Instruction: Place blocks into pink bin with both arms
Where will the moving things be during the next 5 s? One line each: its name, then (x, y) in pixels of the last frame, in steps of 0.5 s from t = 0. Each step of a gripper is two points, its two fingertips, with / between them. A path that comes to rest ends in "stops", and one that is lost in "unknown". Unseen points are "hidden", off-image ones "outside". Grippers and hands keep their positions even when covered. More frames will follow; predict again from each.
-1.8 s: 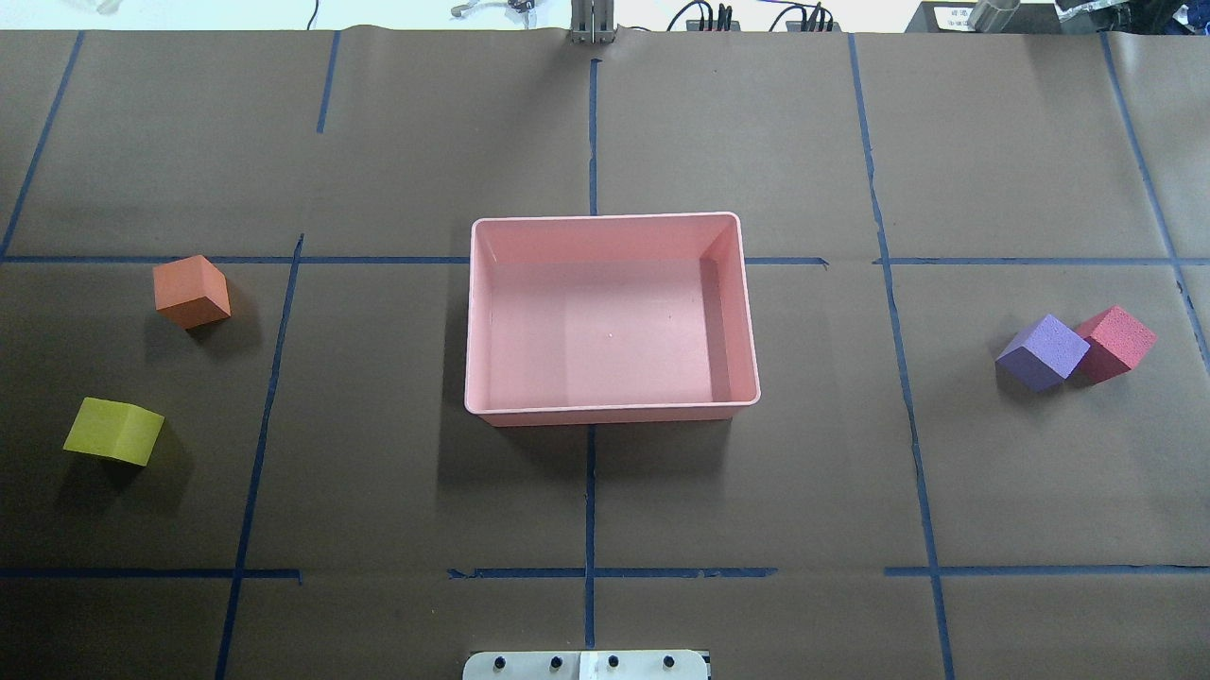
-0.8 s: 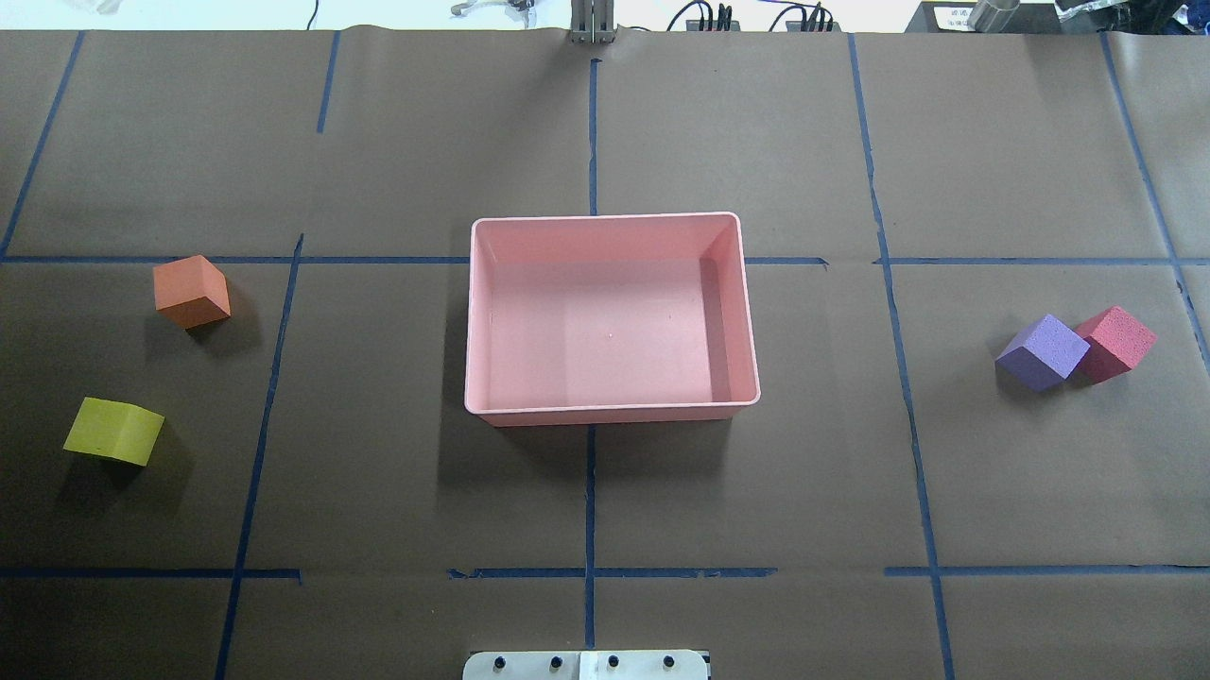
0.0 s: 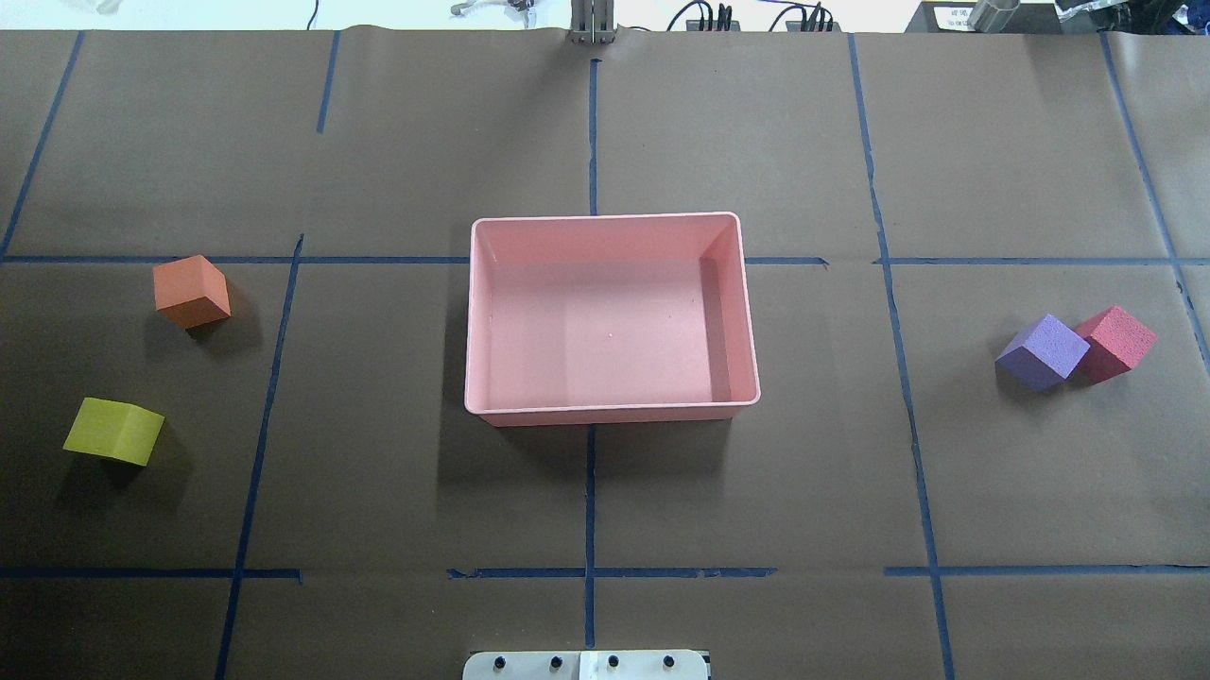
red block: (1114, 342) (1114, 342) (1114, 342) (1114, 342) (1113, 342) (1111, 338) (1104, 306) (1030, 248) (834, 243) (723, 262) (650, 299)
robot's left gripper: outside outside outside outside outside outside outside (23, 317)/(86, 333) (54, 348)/(125, 355) (61, 381)/(132, 386) (76, 404)/(146, 411)
robot's right gripper: outside outside (1163, 340)/(1205, 298) (1119, 359)/(1156, 315) (1102, 365)/(1137, 323) (1103, 360)/(1129, 330) (1130, 320)/(1162, 292) (1017, 258)/(1063, 247) (797, 251)/(849, 254) (666, 268)/(718, 275) (619, 301)/(683, 308)

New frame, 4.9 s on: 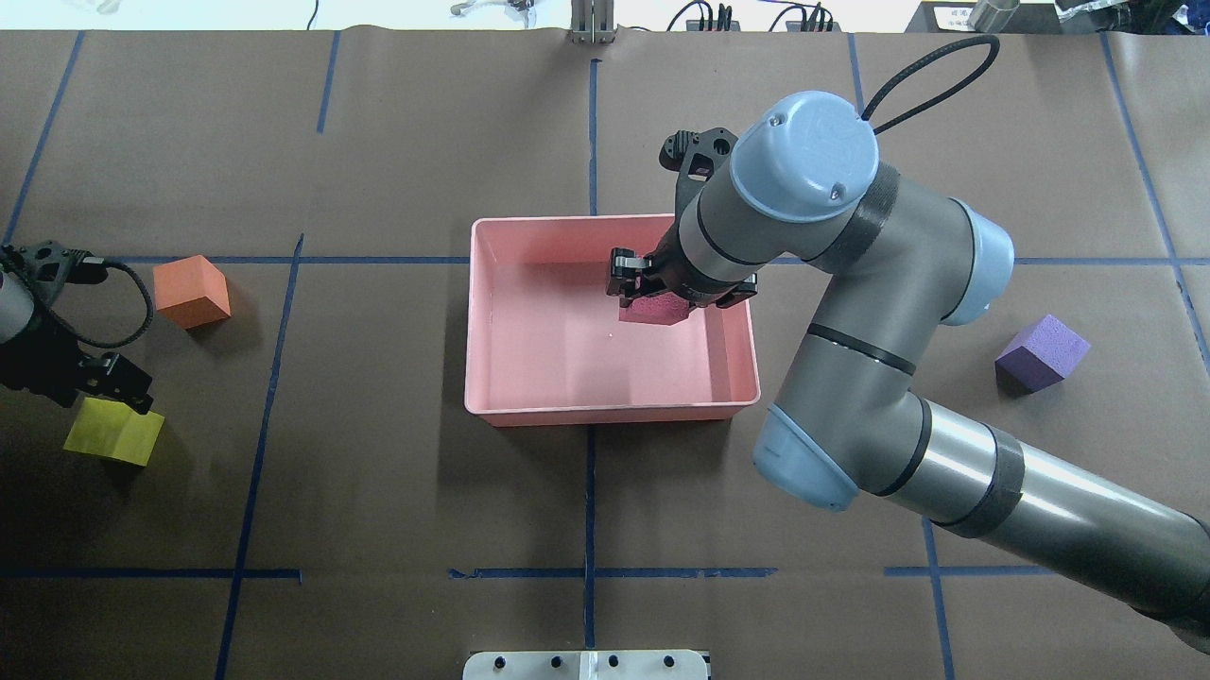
red block: (654, 297) (637, 304) (626, 310) stops
yellow block: (113, 431) (108, 432) (112, 430) (167, 394) (320, 303) (491, 259) (534, 292) (546, 306) stops
robot's left gripper: (73, 399)/(144, 405) (76, 416)/(146, 424) (95, 426)/(138, 431) (167, 377)/(208, 376) (345, 266)/(387, 253) (486, 265)/(529, 255) (530, 299)/(581, 289) (524, 297)/(597, 282) (527, 292)/(600, 276) (523, 264)/(597, 245) (451, 162)/(522, 136)
robot's right gripper: (627, 298)/(682, 305) (630, 285)/(706, 294) (769, 226)/(844, 240) (864, 231)/(938, 233) (959, 267)/(1031, 254) (1011, 298)/(1077, 270) (1032, 320)/(1087, 279) (1026, 341)/(1072, 300) (1019, 356)/(1059, 317) (1015, 366)/(1042, 340) (1008, 321)/(1034, 302)

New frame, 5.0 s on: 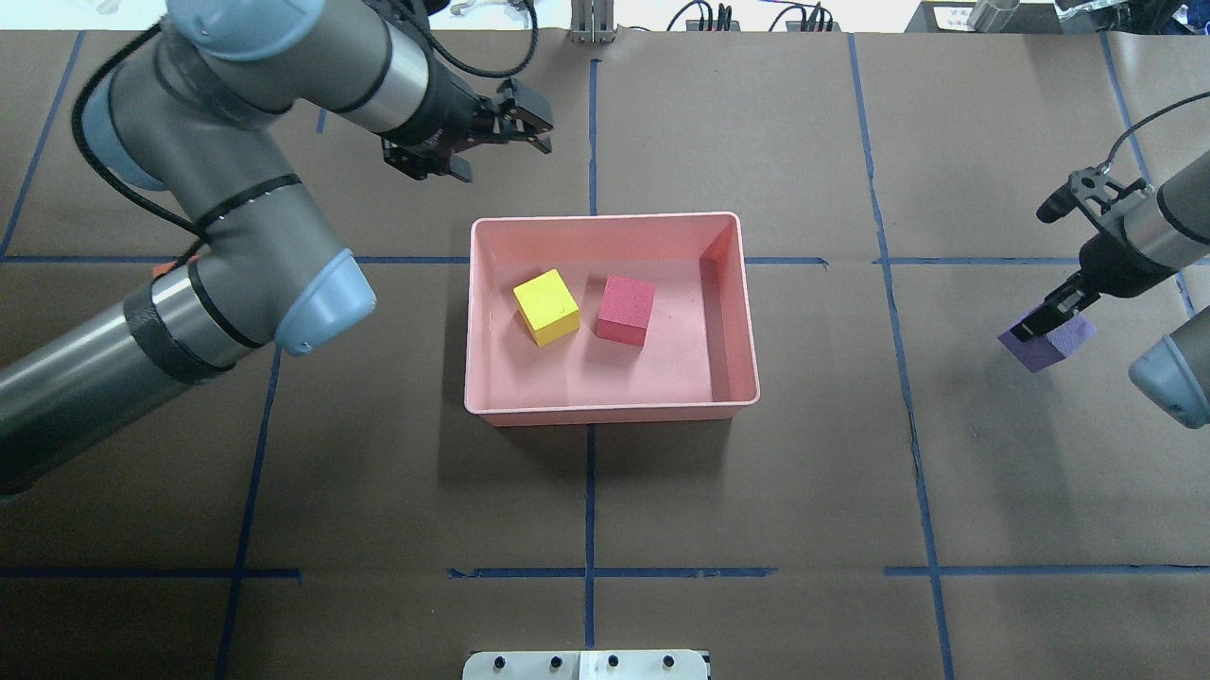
purple block: (1046, 336) (890, 222) (758, 257) (665, 290) (674, 323) (705, 353) stops
orange block: (191, 291) (191, 291) (191, 291) (191, 291) (191, 291) (191, 291) (191, 291) (194, 291) (204, 287) (245, 261) (385, 251)
robot's left gripper: (439, 159)/(510, 133) (298, 150)/(365, 144) (220, 179)/(285, 185) (157, 179)/(223, 194) (137, 226)/(202, 229) (133, 294)/(197, 278) (157, 313)/(222, 294) (175, 305)/(238, 287) (189, 301)/(232, 289) (249, 258)/(285, 248) (420, 243)/(458, 224)
robot's right gripper: (1002, 313)/(1029, 295) (867, 211)/(903, 207) (695, 214)/(737, 221) (635, 274)/(683, 280) (653, 275)/(724, 284) (685, 235)/(756, 248) (697, 234)/(768, 247) (702, 237)/(773, 250) (701, 239)/(772, 252) (741, 243)/(812, 256) (831, 240)/(902, 254)

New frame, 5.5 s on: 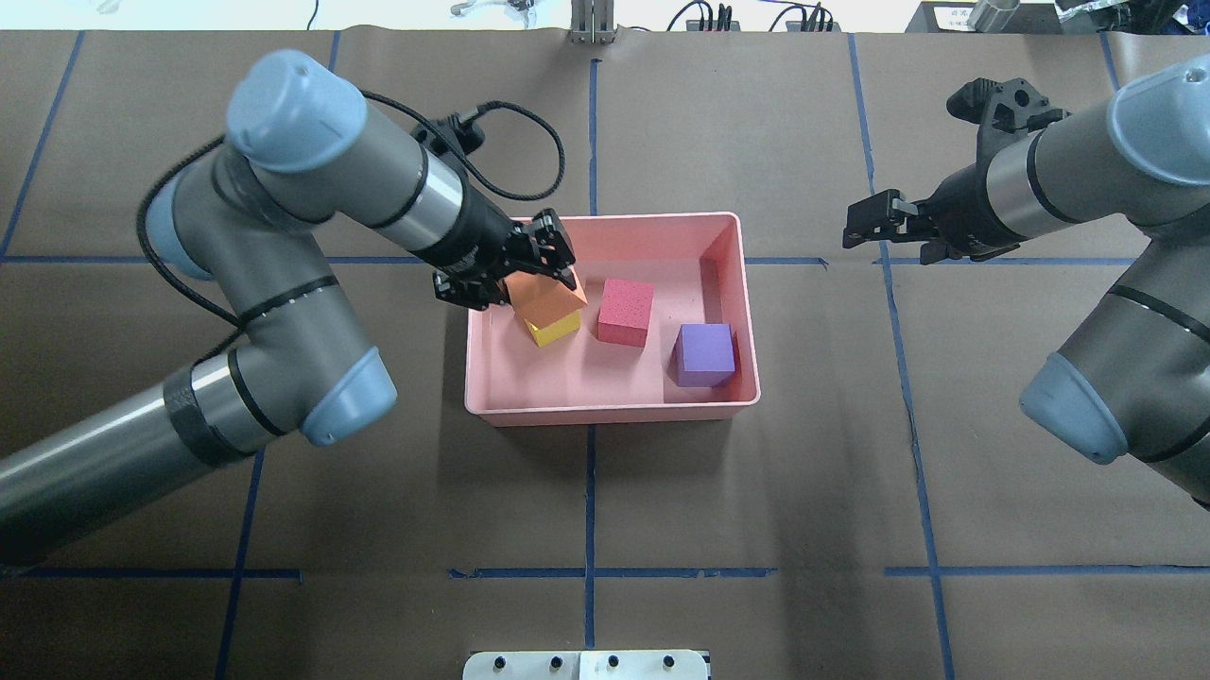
orange block: (546, 293) (535, 325) (524, 357) (520, 368) stops
robot's left gripper: (538, 324)/(586, 302) (536, 340)/(604, 310) (430, 248)/(496, 217) (240, 216)/(307, 210) (26, 215)/(96, 236) outside outside outside outside outside outside
robot's right gripper: (848, 239)/(919, 254) (853, 237)/(924, 252) (929, 238)/(1001, 249) (1076, 259)/(1152, 259) outside outside outside outside outside outside outside

